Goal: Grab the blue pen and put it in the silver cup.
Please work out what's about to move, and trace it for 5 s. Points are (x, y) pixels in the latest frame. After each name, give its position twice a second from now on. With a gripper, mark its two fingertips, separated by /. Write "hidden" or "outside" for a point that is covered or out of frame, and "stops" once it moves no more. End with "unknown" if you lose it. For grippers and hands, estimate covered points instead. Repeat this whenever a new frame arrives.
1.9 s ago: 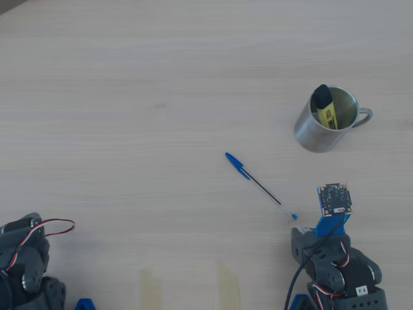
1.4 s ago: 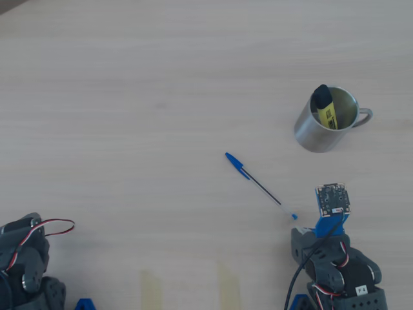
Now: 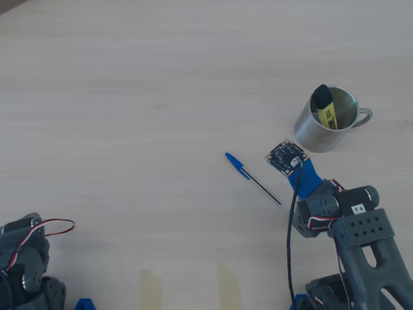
blue ballpoint pen: (261, 185) (261, 185) (261, 185) (261, 185) (261, 185) (260, 186) (258, 188) (257, 191) (256, 192) (256, 192) (254, 189)
gripper: (295, 207)/(311, 210) (290, 189)/(305, 191) (268, 170)/(283, 171) (246, 170)/(260, 169) (241, 173)/(255, 173) (243, 179)/(257, 180) (244, 180)/(258, 180) (246, 183)/(248, 183) (246, 183)/(248, 184) (248, 185)/(250, 185) (241, 175)/(243, 175)

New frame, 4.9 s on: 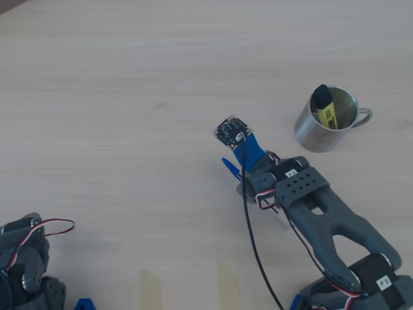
blue ballpoint pen: (256, 192) (243, 173) (228, 147) (243, 121) (258, 94) (277, 72) (308, 65) (331, 61) (356, 58) (355, 60) (345, 65)
gripper: (243, 176)/(245, 177) (228, 153)/(230, 153) (218, 131)/(220, 131) (215, 109)/(217, 109) (246, 75)/(248, 75) (284, 59)/(285, 59) (320, 52)/(322, 53) (342, 50)/(344, 50) (367, 48)/(369, 49) (366, 49)/(368, 50) (354, 52)/(355, 52)

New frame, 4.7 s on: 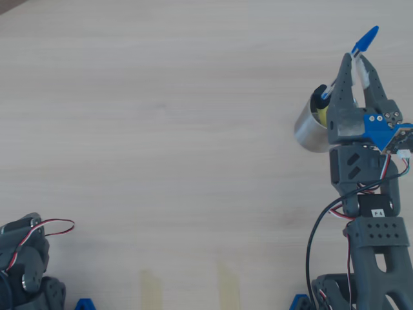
blue ballpoint pen: (350, 62) (341, 67) (343, 69) (345, 72) (345, 77) (336, 89) (331, 98) (329, 102) (329, 103) (325, 98) (322, 99)
gripper: (361, 50)/(362, 50) (350, 53)/(352, 54) (367, 54)/(368, 55) (364, 58)/(365, 59) (350, 64)/(351, 65) (341, 77)/(342, 78) (336, 88)/(337, 89) (336, 88)/(337, 90) (335, 92)/(336, 93) (333, 85)/(342, 93) (329, 86)/(352, 104)

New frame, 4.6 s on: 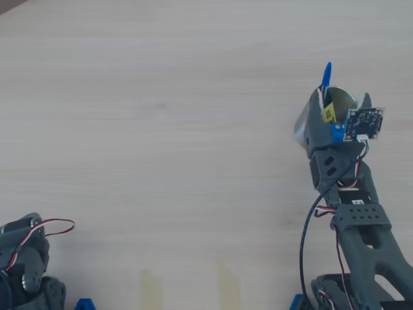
blue ballpoint pen: (325, 97) (321, 100) (317, 103) stops
gripper: (326, 84)/(344, 97) (329, 85)/(352, 103) (324, 89)/(348, 106) (322, 99)/(346, 113) (322, 115)/(345, 126) (317, 127)/(340, 137) (312, 153)/(337, 170) (316, 177)/(342, 200) (314, 205)/(341, 231) (314, 221)/(344, 247) (316, 221)/(318, 223)

